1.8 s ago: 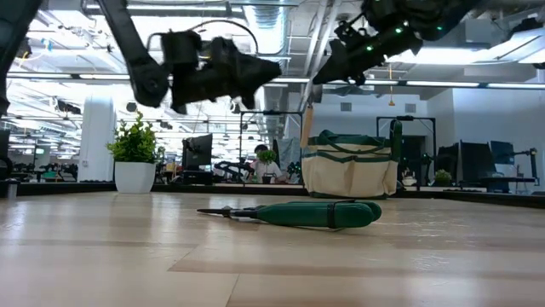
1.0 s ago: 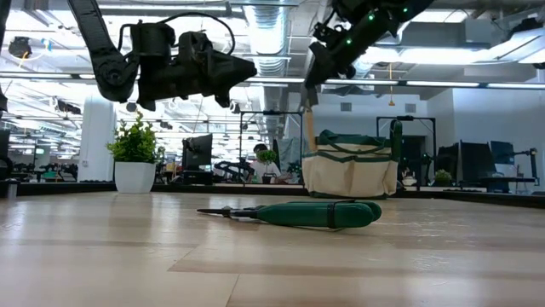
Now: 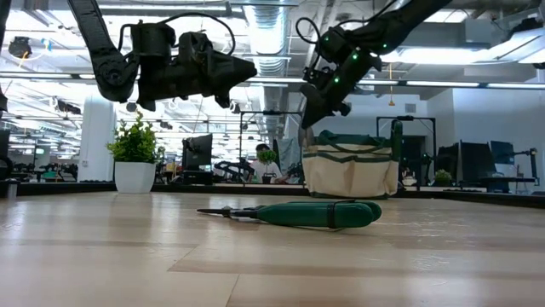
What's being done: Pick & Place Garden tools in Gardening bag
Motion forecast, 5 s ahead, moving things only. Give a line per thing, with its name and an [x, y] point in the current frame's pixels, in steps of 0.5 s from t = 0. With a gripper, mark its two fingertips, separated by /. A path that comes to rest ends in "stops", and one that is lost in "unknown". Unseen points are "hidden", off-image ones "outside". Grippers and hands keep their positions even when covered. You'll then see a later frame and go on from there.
robot's left gripper: [257, 71]/[255, 66] [257, 71]/[255, 67] [257, 72]/[255, 67] [257, 72]/[255, 68] [257, 72]/[255, 68] [257, 72]/[255, 68] [257, 72]/[255, 68] [257, 72]/[255, 68] [257, 70]/[254, 66] [242, 55]/[242, 55] [206, 27]/[206, 27]
robot's right gripper: [303, 125]/[303, 125] [307, 129]/[307, 129] [305, 128]/[309, 128] [310, 89]/[317, 91] [325, 49]/[327, 51] [325, 24]/[326, 25] [325, 22]/[325, 22] [324, 16]/[324, 16] [350, 20]/[350, 20] [361, 34]/[361, 34] [342, 31]/[342, 31]

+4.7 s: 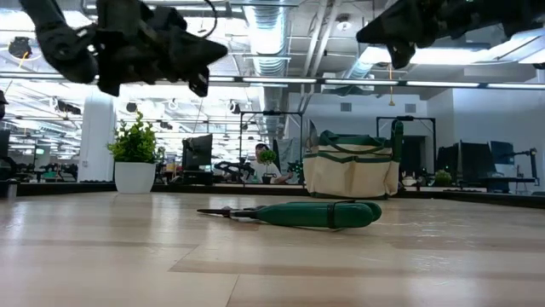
robot's left gripper: [229, 52]/[228, 52] [197, 23]/[197, 23] [190, 35]/[190, 35] [177, 45]/[176, 45] [171, 41]/[171, 40] [171, 40]/[171, 40] [173, 41]/[173, 40] [169, 43]/[169, 42] [168, 46]/[168, 46] stops
robot's right gripper: [357, 36]/[357, 36] [336, 44]/[336, 44] [329, 71]/[329, 71] [314, 67]/[314, 67] [311, 67]/[311, 67] [318, 83]/[318, 83] [332, 71]/[332, 71] [314, 129]/[314, 129] [317, 175]/[322, 177] [321, 184]/[332, 182] [313, 182]/[322, 181]

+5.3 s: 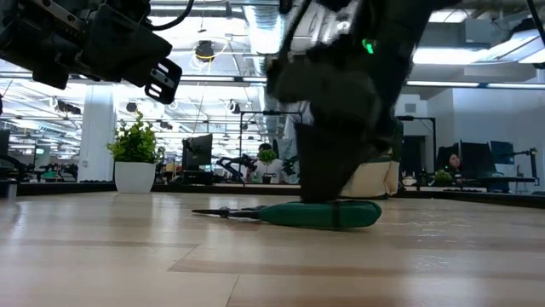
green pruning shears: [296, 214] [311, 193] [325, 172] [342, 68] [354, 62] [355, 101] [354, 135] [356, 134] [356, 137] hidden hidden
robot's left gripper: [168, 50]/[167, 50] [167, 50]/[167, 50] [168, 50]/[167, 50] [167, 51]/[167, 50] [171, 53]/[171, 53] [212, 87]/[212, 86] [221, 76]/[221, 76] stops
robot's right gripper: [312, 210]/[321, 206] [324, 213]/[325, 213] [342, 190]/[343, 190] [356, 67]/[357, 67] [367, 59]/[368, 58] [362, 95]/[363, 95] [363, 139]/[363, 139] [366, 126]/[366, 126] [368, 133]/[368, 133] [361, 142]/[362, 140] [362, 126]/[364, 123]

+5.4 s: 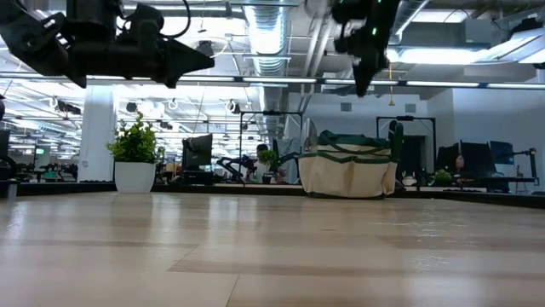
robot's left gripper: [216, 62]/[216, 62] [201, 51]/[201, 51] [196, 37]/[195, 36] [193, 40]/[193, 39] [193, 39]/[193, 39] [194, 49]/[194, 49] [176, 33]/[176, 33] [158, 21]/[158, 21] [138, 7]/[138, 7] [135, 14]/[135, 14] [147, 59]/[147, 59]
robot's right gripper: [361, 96]/[361, 96] [353, 41]/[353, 41] [394, 32]/[394, 32] [426, 29]/[426, 29] [436, 36]/[436, 36] [435, 33]/[435, 33] [435, 33]/[435, 33] [435, 35]/[435, 35] [435, 35]/[435, 35] [435, 35]/[435, 35] [420, 71]/[420, 71]

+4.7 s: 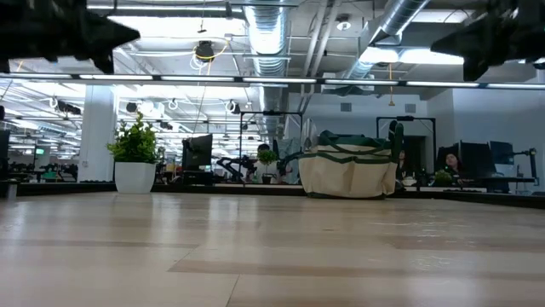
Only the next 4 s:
robot's left gripper: [140, 32]/[140, 32] [147, 60]/[147, 60] stops
robot's right gripper: [431, 47]/[431, 47] [417, 77]/[417, 77] [420, 81]/[420, 81] stops

